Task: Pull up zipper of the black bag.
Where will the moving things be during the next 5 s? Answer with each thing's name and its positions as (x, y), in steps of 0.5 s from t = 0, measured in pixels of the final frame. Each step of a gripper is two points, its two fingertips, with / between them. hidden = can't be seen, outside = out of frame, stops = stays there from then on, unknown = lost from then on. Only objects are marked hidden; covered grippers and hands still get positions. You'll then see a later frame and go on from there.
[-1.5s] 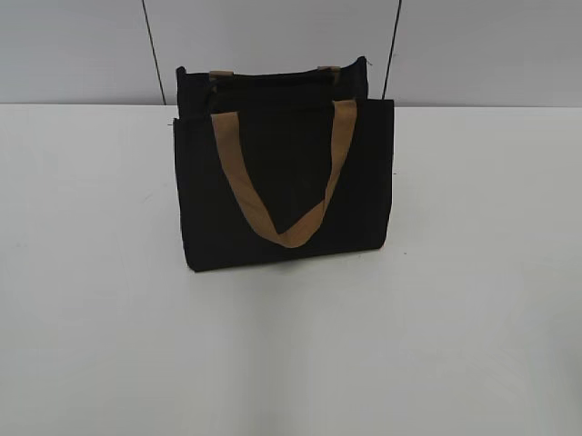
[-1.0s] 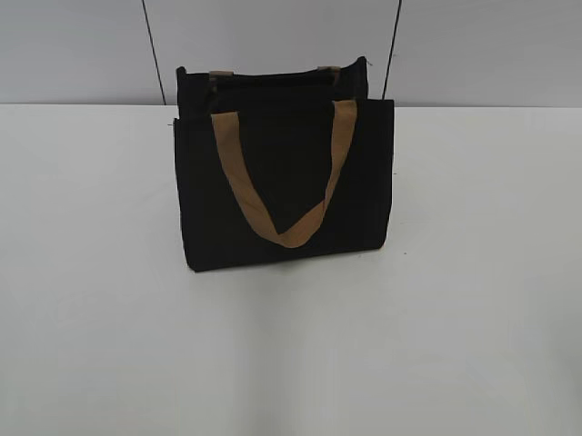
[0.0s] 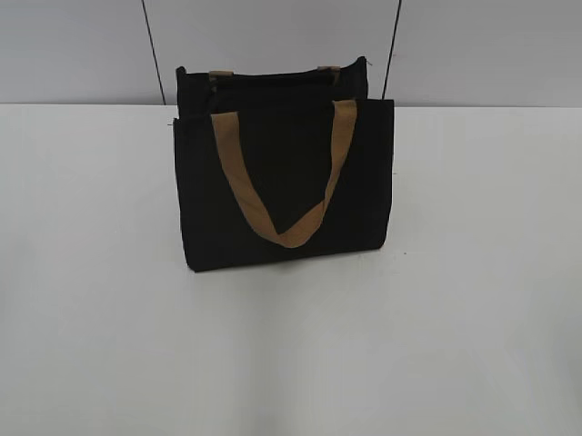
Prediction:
robot's left gripper: outside outside (15, 144)/(64, 158) (95, 191)/(125, 203) (132, 185)/(159, 200) (176, 181)/(201, 197) (186, 174)/(202, 184) (196, 170)/(203, 174) (196, 175)/(197, 176) stops

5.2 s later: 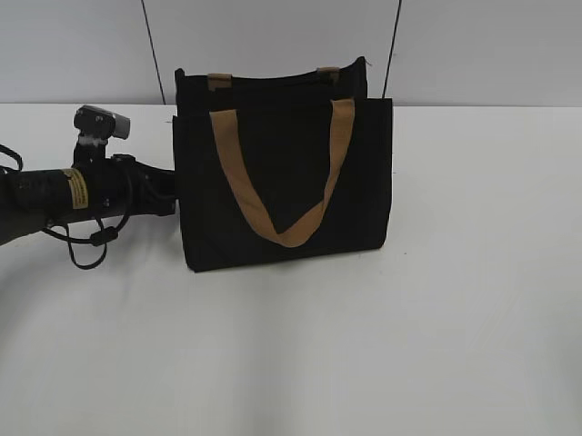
metal zipper pull with ring: hidden hidden hidden (204, 79) (196, 75) (188, 71) stops
robot's left gripper: (191, 182)/(191, 182) (170, 123)/(171, 124) (150, 39)/(151, 40) (154, 4)/(156, 5) (146, 8)/(147, 9) (144, 4)/(146, 5) stops
robot's right gripper: outside outside outside outside outside outside outside (511, 91)/(543, 64) (281, 80)/(307, 56) (184, 96)/(208, 71) (179, 97)/(203, 74)

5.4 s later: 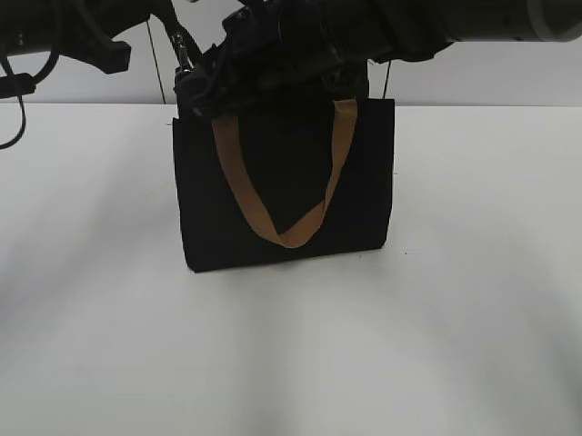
black tote bag with tan handles: (284, 167) (282, 167) (281, 167) (288, 160) (282, 155) (281, 161) stops
metal zipper pull with ring: (185, 70) (185, 69) (186, 64) (204, 45) (194, 37) (192, 47) (191, 55) (193, 55) (192, 56) (191, 57) (195, 52)
robot's right gripper: (181, 95)/(195, 81) (184, 93)/(188, 89) (190, 80)/(191, 80) (211, 58)/(212, 58) (202, 48)/(203, 48) (202, 66)/(202, 66) (201, 79)/(203, 79) (199, 78)/(206, 78) (199, 77)/(205, 76) (194, 80)/(203, 79) (198, 71)/(199, 71)

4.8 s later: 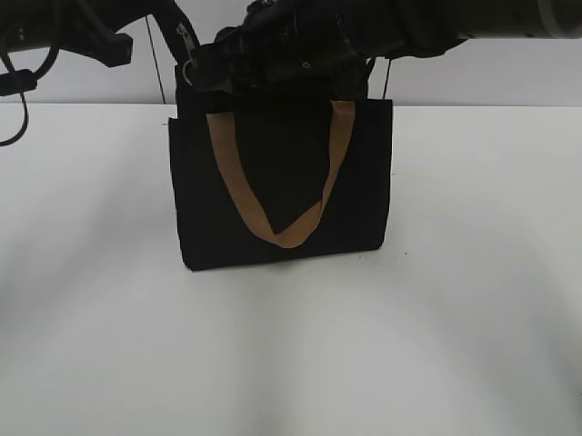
black tote bag with tan handles: (280, 166) (284, 162) (290, 155) (294, 153) (295, 152) (292, 156) (282, 165) stops
metal zipper pull with ring: (191, 57) (200, 47) (213, 31) (219, 25) (220, 22) (216, 29) (197, 54) (193, 57) stops
robot's left gripper: outside (142, 1)/(144, 2) outside/(143, 1) outside outside outside stops
robot's right gripper: (194, 80)/(203, 78) (203, 60)/(203, 60) (233, 29)/(233, 29) (239, 37)/(239, 37) (240, 38)/(240, 38) (243, 39)/(244, 39) (211, 82)/(214, 82) (202, 91)/(225, 87) (186, 80)/(208, 69) (181, 76)/(200, 66) (188, 72)/(195, 68)

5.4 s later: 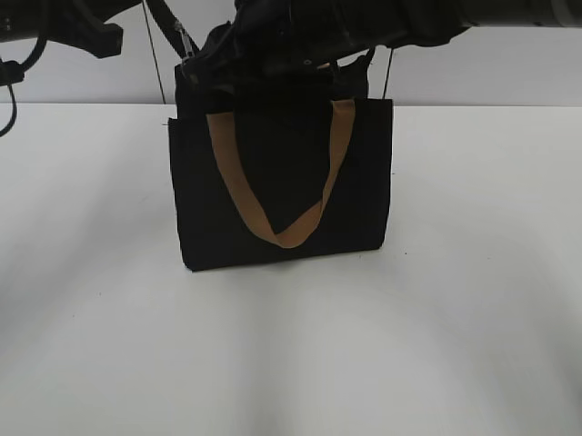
black tote bag with tan handles: (280, 166) (280, 166) (282, 165) (285, 161) (281, 159) (280, 160) (279, 160) (270, 165) (267, 169) stops
metal zipper pull with ring: (189, 58) (189, 58) (213, 50) (242, 61) (267, 74) (319, 62) (348, 59) (331, 78) (325, 87) stops
robot's left gripper: outside outside outside outside outside outside outside outside outside/(66, 14) outside/(27, 85) outside/(3, 146)
robot's right gripper: (189, 76)/(196, 72) (193, 73)/(193, 73) (236, 55)/(236, 55) (259, 74)/(259, 74) (285, 84)/(285, 84) (347, 55)/(347, 55) (365, 58)/(365, 58) (356, 59)/(367, 60) (353, 38)/(384, 32) (384, 59)/(416, 48) (540, 111)/outside

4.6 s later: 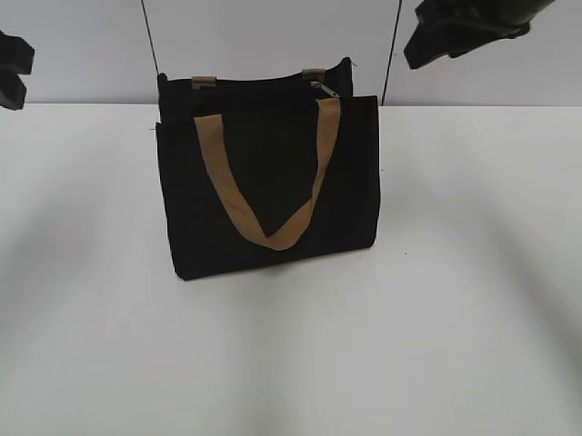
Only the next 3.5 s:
robot's left gripper: outside/(26, 101) outside outside outside stops
robot's right gripper: (413, 63)/(448, 52) (575, 113)/outside outside outside stops

